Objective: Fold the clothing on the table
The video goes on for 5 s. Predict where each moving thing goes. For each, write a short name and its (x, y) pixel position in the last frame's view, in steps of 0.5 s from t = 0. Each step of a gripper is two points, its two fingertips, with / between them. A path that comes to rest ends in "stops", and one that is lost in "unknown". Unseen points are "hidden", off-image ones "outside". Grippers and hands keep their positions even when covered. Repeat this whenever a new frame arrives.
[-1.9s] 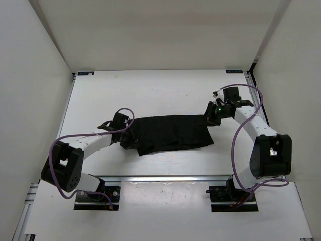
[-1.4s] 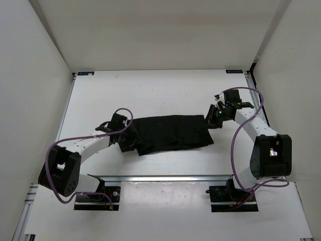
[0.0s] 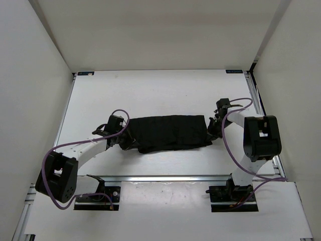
black pleated skirt: (171, 133) (168, 130) (166, 127) (165, 126) (164, 125) (164, 125) (164, 125) (164, 129) (166, 132) (168, 133) (170, 135)
robot's left gripper: (139, 145)/(139, 145) (149, 121)/(149, 121) (134, 135)/(134, 135) (139, 103)/(139, 103) (127, 126)/(131, 123) (118, 114)/(118, 114) (134, 123)/(134, 123) (130, 127)/(130, 127) (127, 128)/(127, 128) (135, 134)/(135, 134) (134, 140)/(134, 140)
robot's right gripper: (205, 141)/(205, 141) (204, 142)/(204, 142) (203, 142)/(203, 142) (202, 143)/(202, 143) (202, 143)/(202, 143) (204, 140)/(204, 140) (182, 125)/(182, 125) (190, 146)/(190, 146) (191, 139)/(194, 140) (176, 138)/(177, 139) (185, 151)/(186, 151)

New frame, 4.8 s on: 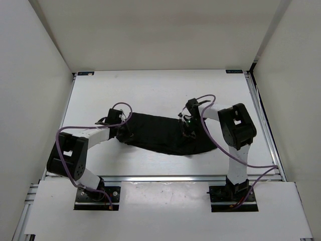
black pleated skirt: (169, 135) (172, 137) (172, 137) (172, 137) (172, 137) (170, 137) (166, 139) (179, 138) (182, 137) stops
robot's left gripper: (135, 139)/(135, 139) (133, 142)/(133, 142) (128, 113)/(129, 113) (115, 121)/(115, 120) (121, 133)/(121, 133) (121, 134)/(121, 134) (125, 136)/(125, 136) (137, 144)/(137, 144) (131, 131)/(131, 131) (158, 123)/(158, 123) (143, 138)/(143, 138)
robot's right gripper: (178, 146)/(178, 146) (191, 151)/(192, 152) (203, 118)/(209, 121) (208, 142)/(219, 148) (211, 134)/(222, 141) (202, 130)/(212, 137) (192, 145)/(193, 146) (209, 143)/(209, 143) (211, 136)/(211, 136) stops

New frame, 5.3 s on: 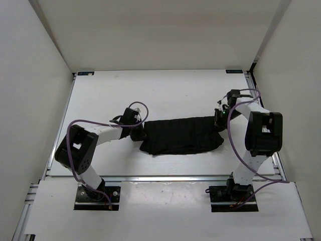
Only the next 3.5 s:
black pleated skirt: (182, 136) (175, 130) (166, 132) (161, 132) (161, 132) (163, 133) stops
robot's left gripper: (148, 139)/(148, 139) (152, 139)/(152, 139) (150, 139)/(150, 139) (127, 131)/(127, 131) (145, 126)/(145, 126) (144, 130)/(144, 130) (130, 123)/(135, 119) (123, 148)/(132, 144)
robot's right gripper: (210, 133)/(210, 133) (180, 119)/(180, 119) (159, 126)/(164, 129) (169, 117)/(169, 117) (166, 122)/(166, 122) (174, 135)/(174, 135) (186, 118)/(193, 123) (204, 130)/(212, 133)

